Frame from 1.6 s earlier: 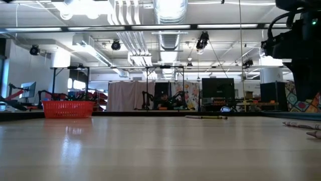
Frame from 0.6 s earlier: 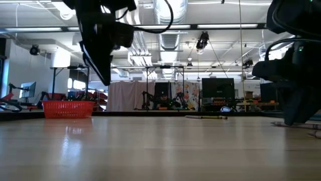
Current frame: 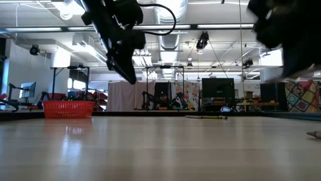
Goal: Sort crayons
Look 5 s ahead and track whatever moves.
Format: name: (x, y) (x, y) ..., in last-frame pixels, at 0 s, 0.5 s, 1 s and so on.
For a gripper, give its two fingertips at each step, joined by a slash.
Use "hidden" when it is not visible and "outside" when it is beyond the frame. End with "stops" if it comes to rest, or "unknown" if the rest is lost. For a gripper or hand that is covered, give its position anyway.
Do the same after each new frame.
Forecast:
olive green crayon: hidden hidden hidden hidden hidden hidden hidden hidden (168, 34) (153, 21) (146, 11)
robot's left gripper: (132, 84)/(133, 82) (132, 91)/(133, 90) (137, 93)/(138, 91) (135, 91)/(136, 89) (127, 94)/(128, 92) (123, 92)/(124, 89) (119, 92)/(120, 90) (132, 67)/(132, 63) (141, 21)/(140, 11) (141, 24)/(137, 6) (151, 15)/outside
robot's right gripper: (291, 90)/(291, 90) outside outside outside (316, 100)/outside outside outside (280, 122)/(280, 122) (173, 51)/(173, 51) (151, 28)/(151, 28) (145, 13)/(145, 13)

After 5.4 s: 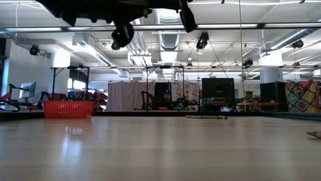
olive green crayon: (145, 9) (118, 56) (94, 80) (88, 93) hidden hidden hidden hidden hidden hidden hidden
peach crayon: (223, 118) (223, 118) (223, 118) (223, 118) (223, 118) (223, 118) (226, 118) (232, 117) (227, 111) (208, 95) (187, 76)
yellow-green crayon: (211, 117) (211, 117) (211, 117) (211, 117) (211, 117) (213, 117) (223, 117) (225, 118) (222, 118) (216, 118) (209, 118)
robot's left gripper: (150, 8)/(150, 7) (122, 61)/(122, 60) (96, 82)/(96, 82) (84, 92)/(90, 91) (103, 82)/(107, 80) (108, 78)/(111, 76) (108, 87)/(111, 85) (111, 94)/(114, 92) (113, 92)/(116, 90) (118, 76)/(121, 72) (119, 57)/(121, 52)
robot's right gripper: (146, 14)/(146, 14) (155, 32)/(159, 36) (159, 42)/(163, 47) (162, 48)/(165, 51) (194, 90)/(198, 91) (208, 120)/(212, 120) (219, 115)/(223, 114) (225, 116)/(229, 116) (236, 121)/(240, 120) (233, 123)/(233, 123) (183, 77)/(183, 77)

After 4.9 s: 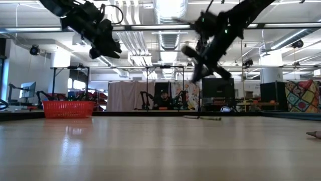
peach crayon: (194, 82) (161, 52) (129, 21) (112, 5) hidden hidden hidden hidden hidden hidden hidden
gray crayon: (191, 117) (185, 117) (180, 117) (178, 117) (179, 117) (180, 117) (180, 117) (180, 117) (180, 117) (176, 117) (161, 89)
yellow-green crayon: (210, 118) (205, 118) (201, 119) stops
robot's left gripper: (119, 57)/(121, 53) (126, 39)/(124, 31) (125, 32)/(121, 19) (117, 6)/(117, 5) outside outside outside outside outside outside (15, 23)/(6, 12)
robot's right gripper: (194, 88)/(194, 88) (149, 45)/(149, 45) (119, 19)/(119, 19) (116, 7)/(116, 7) outside/(134, 8) (166, 22)/(176, 34) (172, 38)/(182, 46) (181, 71)/(194, 76) (180, 109)/(191, 108) (178, 123)/(181, 123) (163, 99)/(163, 99)

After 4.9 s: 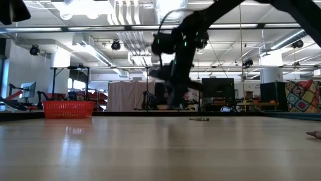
gray crayon: (171, 106) (121, 20) (111, 5) (110, 3) (109, 1) (110, 6) (105, 33) (96, 61) (87, 88) hidden hidden
robot's left gripper: (5, 22)/outside (66, 19)/(67, 10) (94, 5)/outside (103, 1)/outside outside outside (108, 26)/(108, 26) (96, 72)/(96, 72) (85, 89)/(85, 89) (85, 92)/(89, 92) (103, 61)/(108, 58)
robot's right gripper: (172, 112)/(172, 112) (126, 29)/(126, 29) (112, 10)/(112, 10) (111, 8)/(111, 8) (111, 9)/(111, 9) (115, 17)/(118, 22) (139, 43)/(148, 50) (144, 49)/(153, 55) (148, 53)/(157, 59) (163, 71)/(173, 74) (178, 95)/(188, 97)

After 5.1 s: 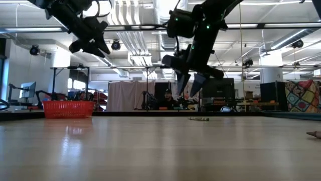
yellow-green crayon: (199, 119) (199, 119) (197, 119) (258, 76) (294, 51) hidden hidden hidden hidden hidden hidden
reddish-brown crayon: (318, 135) (318, 135) (318, 135) (318, 135) (318, 135) (318, 135) (318, 135) (318, 135) (315, 137) (313, 138) (287, 120)
robot's left gripper: (105, 57)/(109, 54) (104, 67)/(109, 63) (106, 66)/(110, 61) (112, 61)/(117, 55) (126, 72)/(130, 66) (141, 52)/(144, 46) (136, 48)/(140, 42) (135, 46)/(138, 40) (124, 42)/(127, 36) (120, 43)/(123, 38) (121, 45)/(123, 41)
robot's right gripper: (180, 99)/(190, 100) (189, 113)/(199, 114) (196, 127)/(199, 127) (221, 92)/(221, 92) outside outside outside outside outside outside (310, 158)/(311, 158)

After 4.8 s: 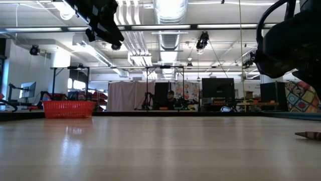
reddish-brown crayon: (314, 136) (245, 97) (177, 59) (134, 32) (129, 23) (127, 18) (127, 19) (48, 48) hidden hidden hidden
robot's left gripper: (121, 45)/(123, 41) (127, 38)/(127, 33) (130, 37)/(126, 25) (129, 41)/(124, 26) (131, 24)/(126, 12) (133, 23)/(131, 18) (132, 20)/(132, 20) (29, 58)/(29, 58) outside outside outside
robot's right gripper: outside (211, 96)/(211, 96) (144, 49)/(144, 49) (135, 35)/(135, 35) (132, 26)/(132, 26) (129, 20)/(129, 20) (129, 21)/(131, 25) (184, 32)/(190, 38) (204, 37)/(209, 42) (209, 41)/(215, 48) (216, 20)/(218, 29)

